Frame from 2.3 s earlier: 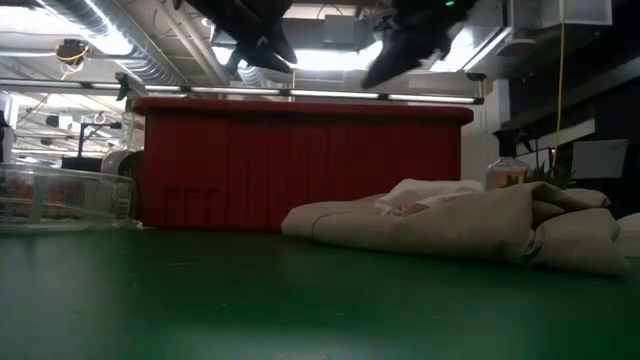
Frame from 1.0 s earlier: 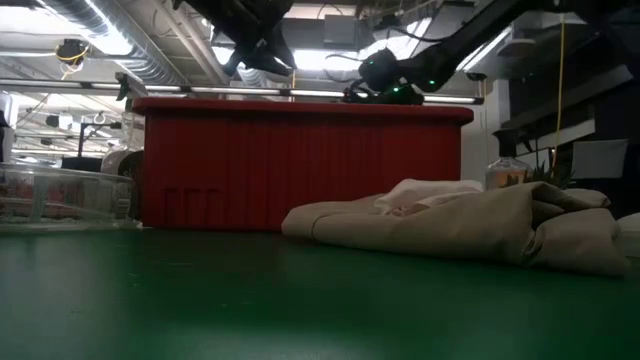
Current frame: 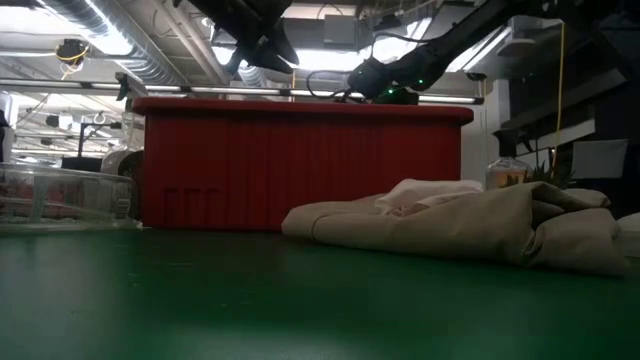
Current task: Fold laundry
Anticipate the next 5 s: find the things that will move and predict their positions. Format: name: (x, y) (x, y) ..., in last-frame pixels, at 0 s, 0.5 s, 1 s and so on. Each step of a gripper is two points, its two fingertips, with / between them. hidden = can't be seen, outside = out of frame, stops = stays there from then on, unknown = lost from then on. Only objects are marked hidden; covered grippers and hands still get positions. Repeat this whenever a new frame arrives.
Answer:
dark red garment: hidden hidden hidden (348, 74) (350, 45) (355, 34) (358, 30) (361, 26) (366, 20) (394, 8) (432, 61)
left gripper: (292, 73)/(299, 63) (293, 73)/(300, 63) (296, 50)/(303, 39) (303, 52)/(309, 41) (314, 81)/(321, 70) (323, 90)/(330, 78) (331, 87)/(336, 77) (339, 84)/(343, 76) (340, 57)/(345, 51) outside outside
right gripper: (355, 152)/(360, 150) (348, 118)/(354, 117) (340, 55)/(347, 53) (336, 17)/(342, 15) outside outside outside outside outside outside outside

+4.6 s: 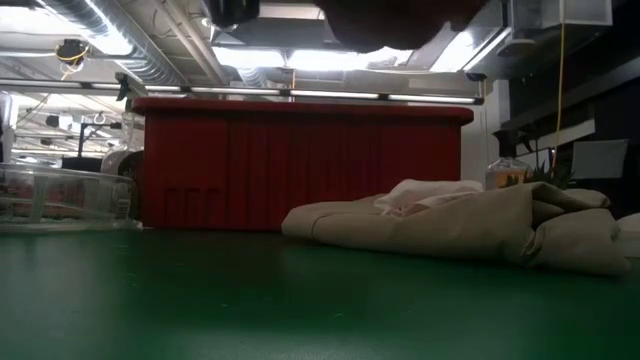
dark red garment: (400, 5) (440, 75) (420, 121) (401, 168) (385, 205) (388, 205) (392, 198) (395, 194) (395, 198) (395, 197) (409, 163)
left gripper: outside outside outside outside (205, 175)/(222, 172) (207, 172)/(225, 169) (210, 165)/(229, 162) (213, 160)/(233, 156) (214, 160)/(234, 156) (217, 161)/(237, 157) (222, 162)/(242, 158)

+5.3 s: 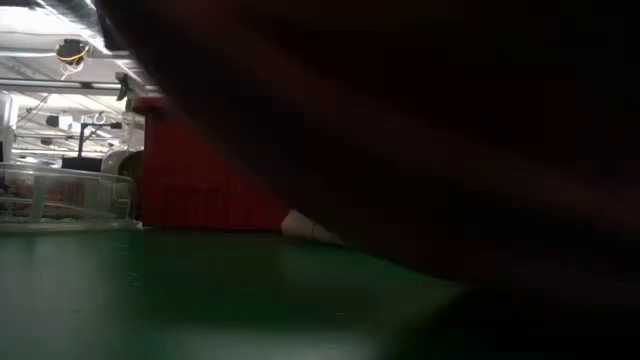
dark red garment: (430, 115) (435, 87) (440, 60) (445, 92) (445, 125) (445, 135) (440, 182) (445, 205) (440, 207) (435, 210) (430, 212)
left gripper: outside outside (325, 3)/(330, 0) (320, 63)/(326, 58) (281, 119)/(288, 114) (270, 120)/(278, 115) (236, 127)/(246, 121) (272, 110)/(289, 95) (261, 147)/(275, 136) (250, 185)/(260, 178) (239, 222)/(246, 219)
right gripper: outside outside outside outside (572, 75)/(580, 77) (590, 60)/(598, 63) (585, 102)/(602, 100) (486, 73)/(550, 70) (499, 79)/(568, 74) (513, 86)/(585, 78) (526, 92)/(603, 82)

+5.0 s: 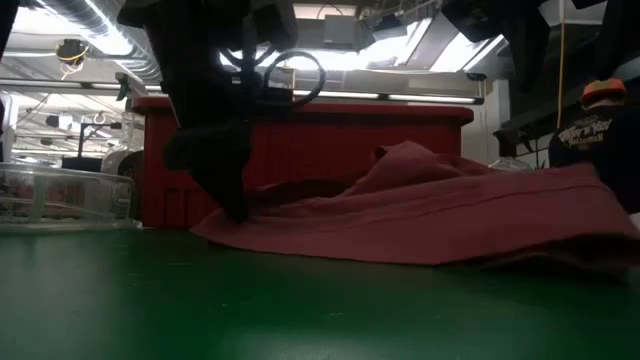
left gripper: (239, 222)/(246, 219) (236, 224)/(243, 221) (233, 225)/(240, 222) (231, 226)/(238, 223) (232, 226)/(240, 223) (234, 226)/(241, 223) (234, 226)/(241, 223) (234, 226)/(241, 223) (238, 225)/(245, 222) (236, 225)/(243, 222) (255, 212)/(266, 208)
right gripper: (526, 92)/(603, 82) (477, 112)/(530, 107) (428, 131)/(457, 131) (400, 148)/(415, 150) (406, 159)/(421, 159) (413, 170)/(427, 168) (421, 174)/(433, 172) (431, 173)/(440, 172) (435, 172)/(443, 172) (438, 173)/(447, 173) (442, 161)/(453, 161)

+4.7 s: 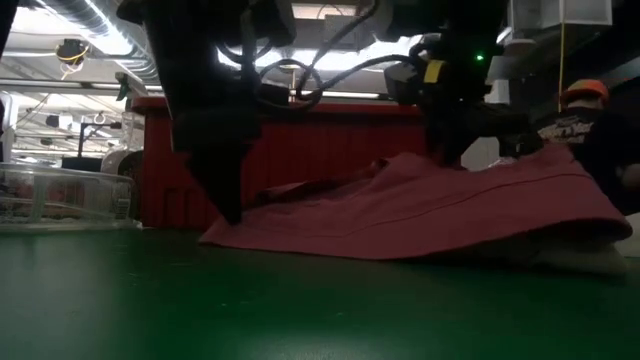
left gripper: (233, 225)/(240, 222) (270, 204)/(283, 198) (307, 183)/(326, 174) (335, 170)/(358, 159) (333, 183)/(352, 174) (343, 179)/(363, 166) (362, 179)/(383, 165) (355, 171)/(373, 159) (328, 166)/(343, 149) (330, 157)/(340, 139) (331, 154)/(341, 135)
right gripper: (440, 174)/(449, 174) (443, 152)/(456, 152) (446, 130)/(463, 130) (449, 109)/(468, 109) (447, 95)/(467, 95) (446, 95)/(466, 95) (446, 92)/(467, 91) (456, 79)/(480, 70) (443, 81)/(448, 78) (437, 151)/(445, 148) (436, 180)/(447, 180)

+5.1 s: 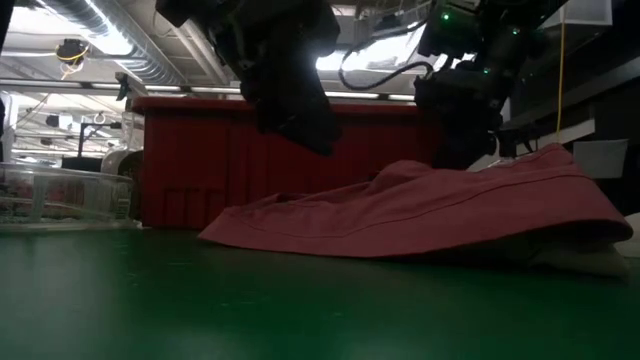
dark red garment: (435, 208) (435, 208) (432, 200) (428, 193) (425, 185) (427, 192) (430, 199) (432, 206) stops
left gripper: (331, 154)/(341, 135) (331, 154)/(341, 136) (335, 172)/(347, 157) (338, 191)/(354, 177) (342, 209)/(360, 198) (333, 188)/(349, 174) (325, 167)/(338, 151) (316, 146)/(327, 127) (361, 160)/(376, 140) (367, 194)/(385, 181) (338, 183)/(360, 167)
right gripper: (436, 184)/(448, 184) (439, 175)/(447, 175) (429, 146)/(437, 147) (418, 117)/(426, 120) (408, 88)/(416, 92) (410, 103)/(418, 108) (412, 117)/(420, 125) (414, 132)/(422, 141) (426, 142)/(441, 147) (450, 184)/(474, 186) (447, 179)/(474, 179)

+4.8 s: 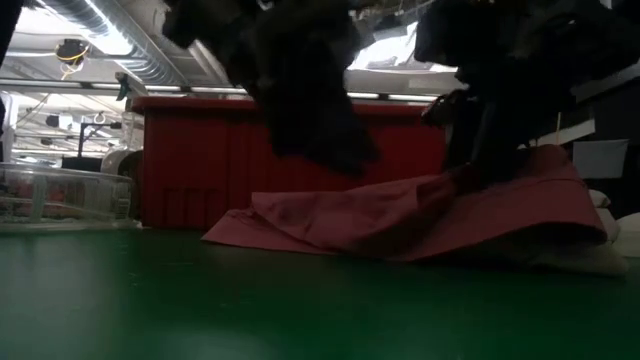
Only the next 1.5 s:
left gripper: (360, 176)/(379, 156) (305, 194)/(331, 183) (251, 213)/(283, 210) (218, 224)/(254, 226)
right gripper: (447, 186)/(472, 188) (447, 169)/(476, 166) (448, 151)/(480, 144) (448, 141)/(482, 131)

